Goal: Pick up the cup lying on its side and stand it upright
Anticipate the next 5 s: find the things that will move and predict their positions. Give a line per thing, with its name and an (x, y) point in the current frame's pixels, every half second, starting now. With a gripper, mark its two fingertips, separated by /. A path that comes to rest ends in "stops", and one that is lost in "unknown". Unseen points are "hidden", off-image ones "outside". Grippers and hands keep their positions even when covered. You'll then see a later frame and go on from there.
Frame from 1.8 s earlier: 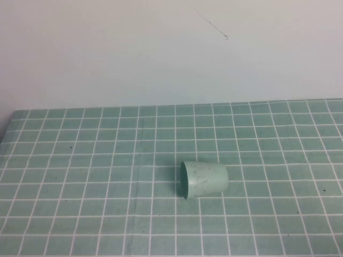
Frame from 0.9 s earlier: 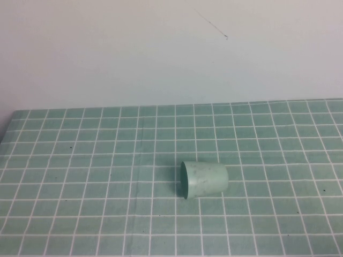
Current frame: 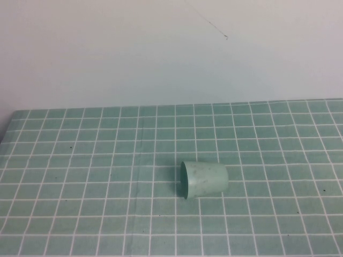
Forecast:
robot's left gripper: outside outside outside (32, 152)/(32, 152) (71, 56)/(71, 56) (143, 128)/(143, 128) (168, 173)/(171, 171) (172, 191)/(184, 183) (177, 181)/(188, 173) (179, 168)/(190, 161) (182, 182)/(193, 175)

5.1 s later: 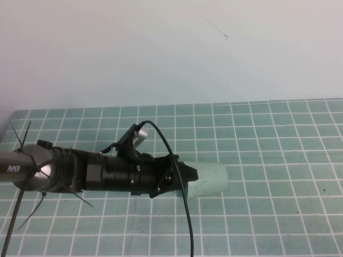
green cup: (204, 180) (204, 180) (202, 178) (226, 130) (249, 145) (250, 165) (246, 182) (246, 181) (251, 177) (257, 173) (261, 170)
robot's left gripper: (182, 181)/(193, 174) (190, 176)/(198, 171) (195, 175)/(196, 175) (220, 126)/(220, 126) (244, 172)/(244, 172) (245, 188)/(245, 189) (245, 199)/(245, 200) (244, 198)/(244, 199) (247, 197)/(247, 197) (262, 189)/(254, 205) (236, 125)/(237, 145)
robot's right gripper: outside outside outside outside outside outside (281, 157)/(292, 146) (253, 162)/(264, 147) (258, 177)/(259, 175) (264, 176)/(265, 176) (269, 157)/(269, 156)

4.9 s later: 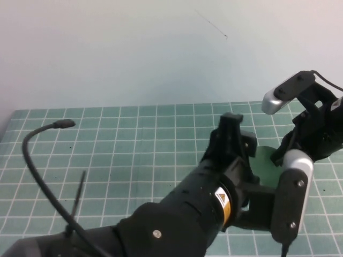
robot's left gripper: (255, 138)/(252, 167) (193, 112)/(193, 112) (191, 132)/(191, 132) (192, 132)/(192, 132) (193, 132)/(193, 132) (193, 132)/(193, 132) (193, 132)/(193, 132) (193, 132)/(193, 132) (186, 128)/(186, 128) (145, 99)/(145, 99) (63, 161)/(64, 161)
robot's right gripper: (273, 159)/(274, 159) (269, 157)/(270, 157) (265, 156)/(274, 153) (284, 130)/(291, 128) outside outside outside outside stops

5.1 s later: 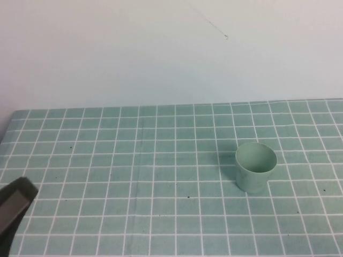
robot's left gripper: (42, 178)/(42, 178) outside outside outside outside outside outside outside stops

